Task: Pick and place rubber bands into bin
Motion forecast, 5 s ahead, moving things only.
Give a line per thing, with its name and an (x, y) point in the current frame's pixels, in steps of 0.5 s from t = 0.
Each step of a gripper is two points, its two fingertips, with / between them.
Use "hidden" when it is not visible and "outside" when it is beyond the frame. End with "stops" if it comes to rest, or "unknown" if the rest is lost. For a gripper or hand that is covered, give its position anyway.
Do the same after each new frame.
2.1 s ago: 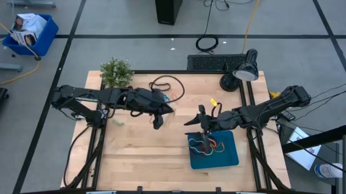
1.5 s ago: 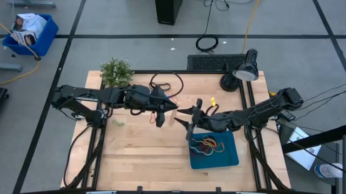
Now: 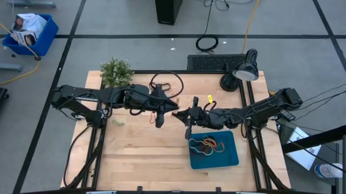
tan rubber band: (176, 107) (174, 112) (186, 124) (200, 135) (207, 138) (208, 140) (209, 142) (210, 143) (212, 144) stops
robot's left gripper: (179, 105)/(179, 107) (177, 103)/(178, 110) (163, 105)/(164, 112) (156, 108)/(157, 115) (156, 106)/(158, 112) (156, 106)/(158, 112) (156, 105)/(158, 112) (156, 105)/(158, 112) (153, 107)/(155, 113) (134, 108)/(137, 114) (117, 119)/(122, 123)
robot's right gripper: (173, 113)/(173, 113) (173, 114)/(173, 114) (185, 121)/(185, 121) (200, 141)/(200, 141) (217, 147)/(217, 147) (220, 148)/(220, 148) (220, 149)/(221, 147) (219, 151)/(221, 146) (212, 149)/(212, 143) (203, 133)/(200, 126) (194, 117)/(193, 111)

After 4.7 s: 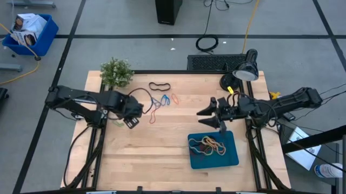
green rubber band: (118, 123) hidden hidden hidden hidden hidden hidden hidden (167, 117) (165, 125) (167, 125)
robot's left gripper: (125, 111)/(129, 117) (120, 122)/(125, 126) (119, 124)/(124, 128) (120, 125)/(125, 128) (120, 124)/(124, 128) (122, 126)/(123, 128) (125, 127)/(125, 127) (146, 123)/(146, 123) (169, 115)/(169, 115) (169, 123)/(168, 124) (169, 125)/(169, 126)
robot's right gripper: (199, 121)/(197, 115) (191, 114)/(190, 109) (191, 114)/(190, 109) (191, 113)/(190, 108) (191, 113)/(190, 108) (191, 113)/(190, 108) (191, 113)/(190, 108) (193, 115)/(191, 108) (185, 122)/(186, 115) (176, 123)/(176, 117) (170, 127)/(170, 121)

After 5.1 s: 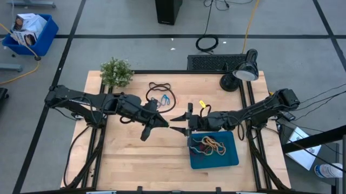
green rubber band: (168, 124) (167, 125) (167, 125) (168, 126) (168, 127) (184, 131) (201, 140) (208, 143) (209, 144) (211, 144) (212, 145)
robot's left gripper: (169, 125)/(169, 126) (169, 125)/(169, 126) (169, 125)/(169, 126) (169, 125)/(169, 126) (168, 120)/(167, 127) (159, 116)/(159, 124) (159, 114)/(159, 122) (159, 112)/(159, 120) (159, 112)/(159, 120) (158, 111)/(159, 118) (153, 114)/(155, 121)
robot's right gripper: (170, 127)/(170, 121) (170, 125)/(170, 119) (164, 126)/(164, 120) (164, 124)/(164, 123) (165, 124)/(165, 124) (178, 130)/(178, 130) (203, 142)/(203, 142) (212, 143)/(212, 143) (208, 147)/(209, 144) (204, 136)/(205, 131) (203, 127)/(203, 122)

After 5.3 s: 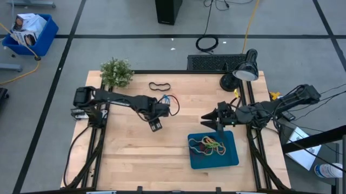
red rubber band: hidden hidden hidden hidden hidden hidden (166, 112) (169, 119) (171, 124) stops
robot's left gripper: (152, 115)/(155, 121) (153, 117)/(156, 122) (153, 119)/(155, 124) (153, 121)/(154, 122) (154, 121)/(154, 121) (155, 123)/(155, 123) (162, 117)/(162, 117) (167, 121)/(167, 122) stops
robot's right gripper: (201, 123)/(201, 118) (200, 119)/(201, 114) (200, 119)/(201, 114) (200, 119)/(201, 114) (200, 119)/(201, 114) (200, 119)/(201, 114) (196, 121)/(196, 114) (181, 126)/(182, 119) (176, 126)/(176, 118) (170, 121)/(171, 114) (170, 122)/(170, 117)

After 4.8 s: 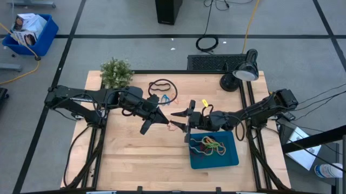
red rubber band: (171, 126) (168, 126) (169, 125) (169, 124) (191, 140) (200, 148) (202, 150) stops
robot's left gripper: (169, 122)/(169, 122) (169, 122)/(169, 122) (170, 118)/(169, 122) (164, 116)/(162, 122) (161, 109)/(161, 116) (163, 108)/(164, 115) (165, 109)/(165, 116) (165, 109)/(166, 116) (162, 104)/(165, 109) (157, 103)/(161, 107) (154, 104)/(158, 107)
robot's right gripper: (170, 120)/(171, 114) (170, 120)/(170, 118) (170, 119)/(170, 119) (171, 120)/(171, 120) (194, 135)/(194, 135) (209, 148)/(209, 148) (212, 149)/(212, 149) (211, 151)/(213, 147) (202, 136)/(202, 131) (200, 135)/(199, 129) (199, 132)/(198, 126)

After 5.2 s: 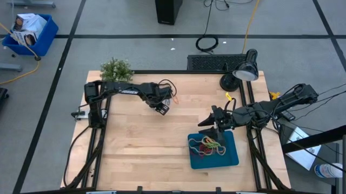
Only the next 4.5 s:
blue rubber band: hidden hidden hidden hidden hidden (171, 111) (171, 116) (172, 119) (174, 121) (176, 124)
robot's left gripper: (154, 105)/(159, 108) (155, 107)/(159, 110) (156, 108)/(157, 109) (158, 111)/(158, 111) (168, 108)/(168, 109) (171, 118)/(171, 119) (171, 122)/(171, 122) (171, 122)/(171, 122) (172, 121)/(172, 123) (169, 117)/(168, 122)
robot's right gripper: (199, 132)/(198, 126) (199, 132)/(198, 126) (199, 132)/(198, 126) (199, 132)/(198, 126) (192, 126)/(192, 120) (176, 122)/(177, 115) (172, 120)/(174, 113) (172, 117)/(172, 114) stops

